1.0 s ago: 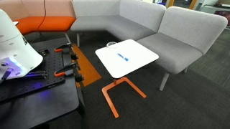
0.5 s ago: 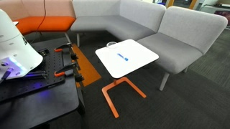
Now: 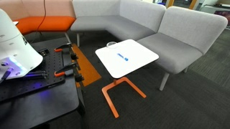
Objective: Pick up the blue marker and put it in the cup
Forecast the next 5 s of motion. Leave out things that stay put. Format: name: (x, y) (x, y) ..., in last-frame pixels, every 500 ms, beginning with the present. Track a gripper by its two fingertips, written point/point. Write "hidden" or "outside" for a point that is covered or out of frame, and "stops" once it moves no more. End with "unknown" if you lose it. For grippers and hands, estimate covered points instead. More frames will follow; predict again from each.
blue marker: (123, 57) (123, 57) (123, 57) (123, 57) (123, 57) (123, 57) (123, 57) (123, 57) (122, 57) (125, 54) (125, 43)
gripper: outside (121, 12)/(127, 8) (119, 32)/(127, 27) (116, 44)/(123, 39) (124, 45)/(132, 40) (124, 53)/(131, 48) (120, 57)/(127, 53) (121, 59)/(125, 56) (123, 58)/(124, 57) (125, 54)/(127, 53) (125, 44)/(128, 44)

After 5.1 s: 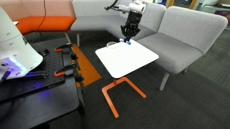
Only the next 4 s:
blue marker: (125, 42) (123, 28) (118, 23) (115, 25) (115, 31) (115, 36) (115, 40) (114, 43) (113, 49)
gripper: (125, 42)/(128, 42) (123, 27)/(125, 28) (116, 21)/(119, 22) (114, 25)/(117, 26) (115, 29)/(118, 31) (114, 36)/(116, 38) (114, 41)/(116, 43) (114, 43)/(116, 45) (113, 41)/(118, 45)

